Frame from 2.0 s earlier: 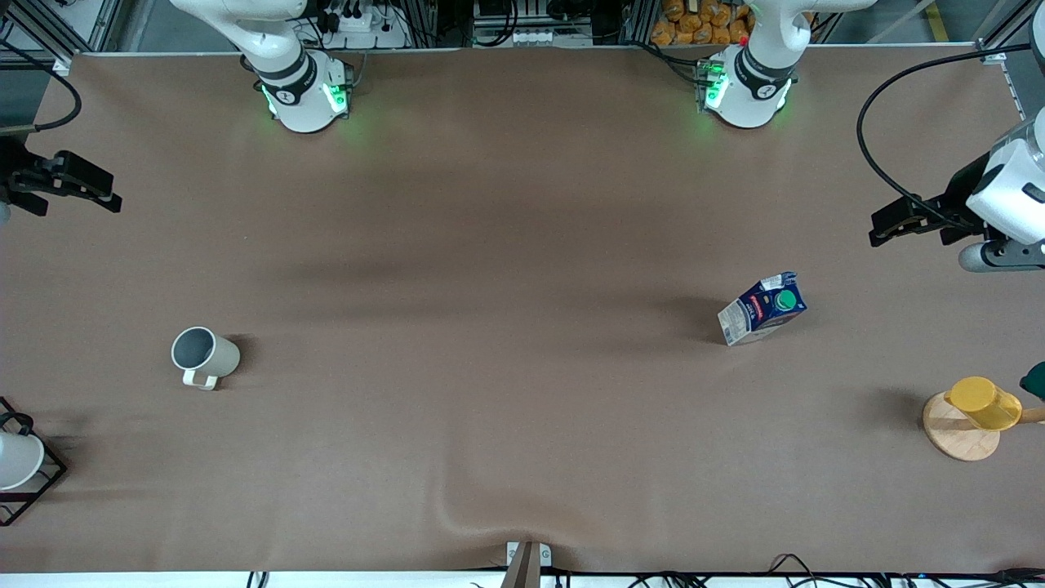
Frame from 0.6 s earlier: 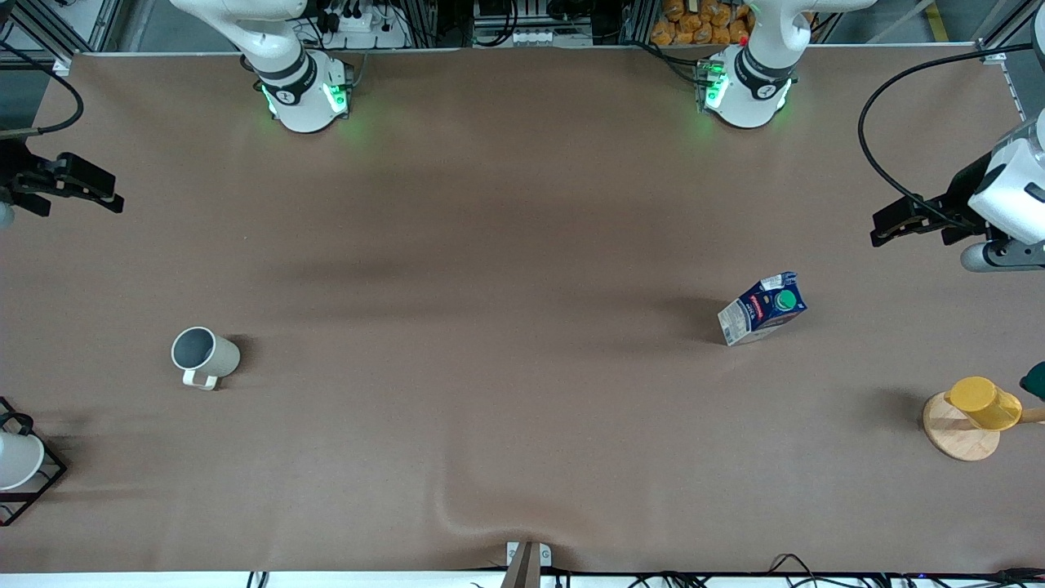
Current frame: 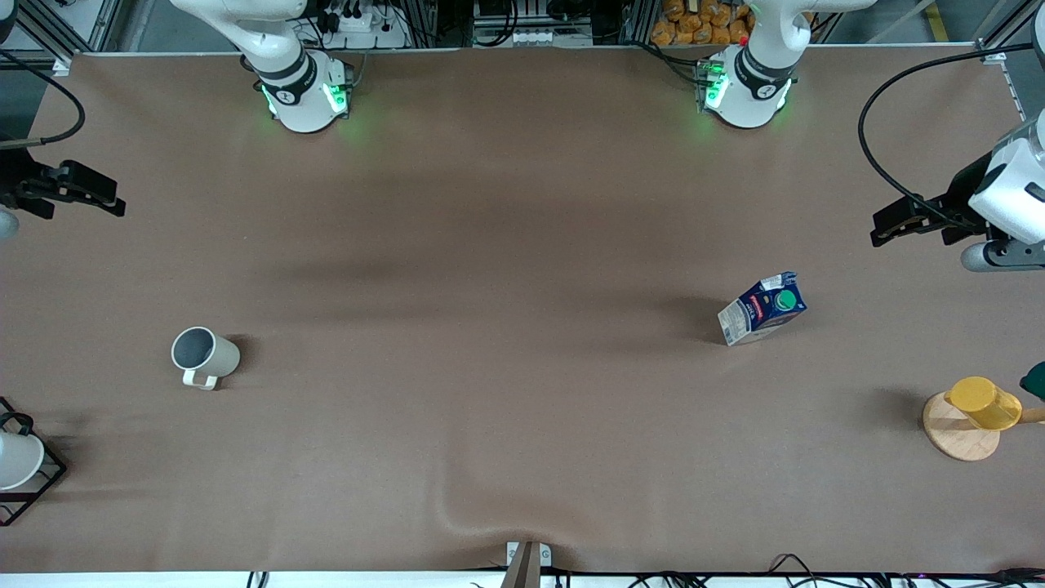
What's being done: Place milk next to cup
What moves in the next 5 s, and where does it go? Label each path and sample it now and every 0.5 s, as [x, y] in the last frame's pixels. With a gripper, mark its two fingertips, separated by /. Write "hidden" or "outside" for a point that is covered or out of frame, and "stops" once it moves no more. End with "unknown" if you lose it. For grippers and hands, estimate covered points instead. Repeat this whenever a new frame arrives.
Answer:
grey mug: [204, 354] [204, 354] [204, 354] [204, 354] [204, 354] [204, 354] [204, 354] [195, 353] [195, 356] [293, 343] [392, 330]
blue and white milk carton: [763, 309] [763, 309] [763, 309] [763, 309] [763, 309] [763, 309] [763, 309] [763, 309] [766, 307] [781, 302] [796, 297]
robot's left gripper: [875, 242]/[940, 239] [873, 247]/[937, 244] [853, 277]/[914, 274] [858, 305]/[915, 299] [819, 325]/[871, 318] [768, 308]/[815, 296] [756, 299]/[803, 289] [751, 301]/[796, 290] [757, 302]/[785, 295] [784, 301]/[806, 294] [798, 291]/[824, 284]
robot's right gripper: [55, 213]/[121, 210] [58, 216]/[120, 215] [82, 264]/[136, 266] [109, 323]/[158, 324] [138, 350]/[185, 350] [152, 347]/[196, 346] [163, 348]/[204, 347] [179, 348]/[188, 348] [146, 370]/[148, 369] [220, 387]/[222, 385] [374, 356]/[376, 354]

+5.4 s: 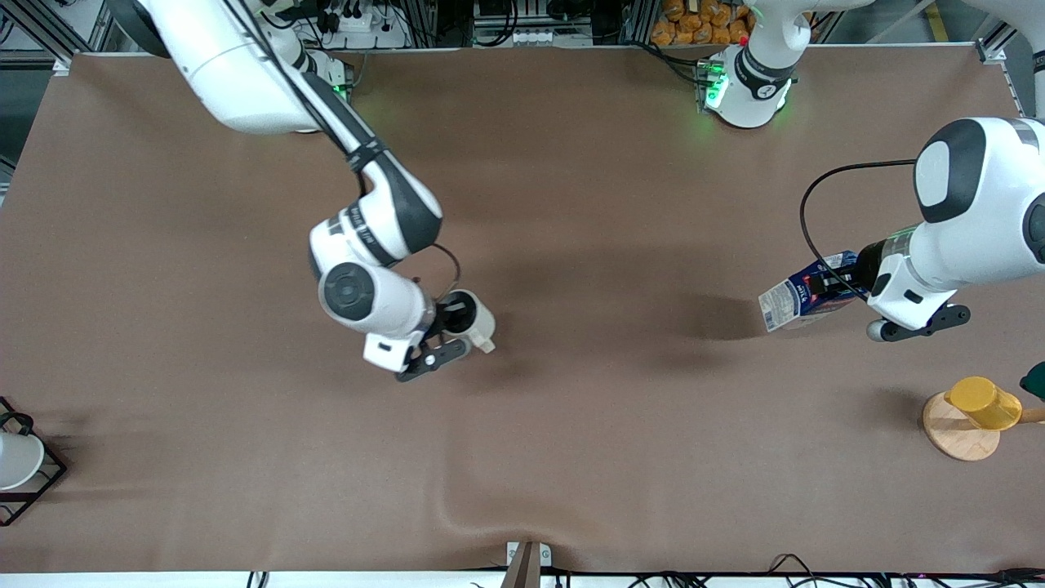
grey mug: [467, 320] [508, 302] [512, 310] stops
blue and white milk carton: [808, 292] [808, 291] [802, 287] [784, 278] [696, 238] [603, 216] [544, 223] [525, 240] [521, 245] stops
robot's left gripper: [812, 287]/[839, 280] [813, 286]/[839, 279] [811, 278]/[838, 274] [788, 268]/[814, 267] [703, 220]/[730, 216] [594, 194]/[621, 192] [525, 196]/[549, 195] [511, 227]/[534, 225] [506, 228]/[529, 225] [509, 234]/[532, 232] [510, 241]/[533, 238]
robot's right gripper: [445, 328]/[447, 327] [495, 296]/[497, 295] [491, 318]/[499, 316] [433, 341]/[478, 336] [273, 346]/[325, 349] [179, 325]/[234, 323] [148, 272]/[210, 266] [123, 253]/[190, 248] [68, 233]/[136, 234] [50, 230]/[117, 233] [58, 227]/[125, 228]

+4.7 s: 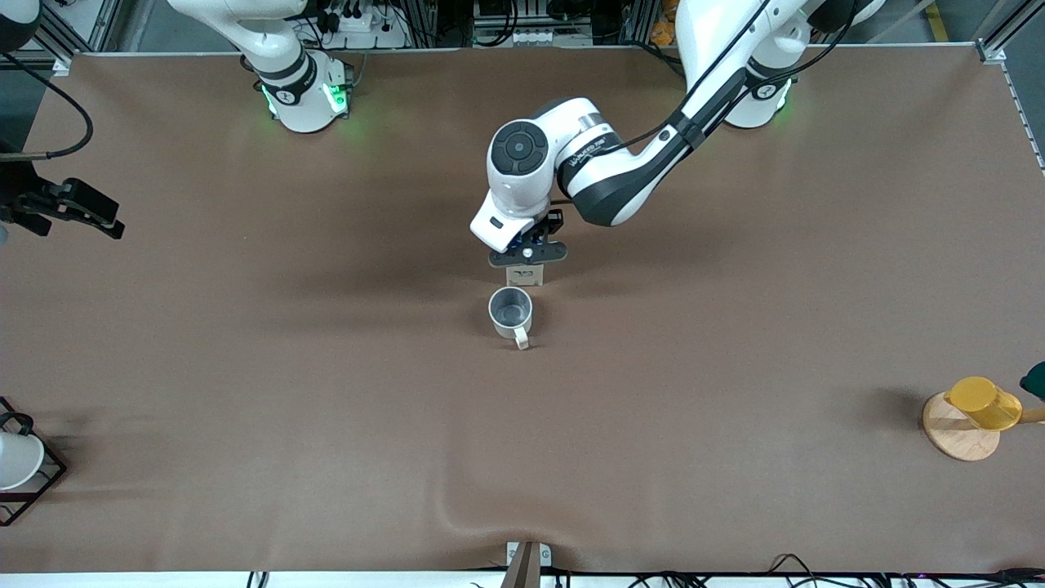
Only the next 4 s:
robot's left gripper: [511, 238]/[534, 236] [509, 243]/[532, 241] [499, 246]/[537, 242] [492, 250]/[540, 245] [536, 233]/[592, 223] [671, 276]/[727, 254] [715, 292]/[770, 268] [808, 295]/[870, 283] [891, 270]/[957, 266]
robot's right gripper: [51, 230]/[118, 233] [59, 225]/[126, 226] [57, 225]/[124, 226] [49, 222]/[116, 225] [44, 220]/[110, 224] [46, 220]/[112, 224] [48, 220]/[114, 222] [58, 216]/[124, 217] [69, 217]/[135, 217]

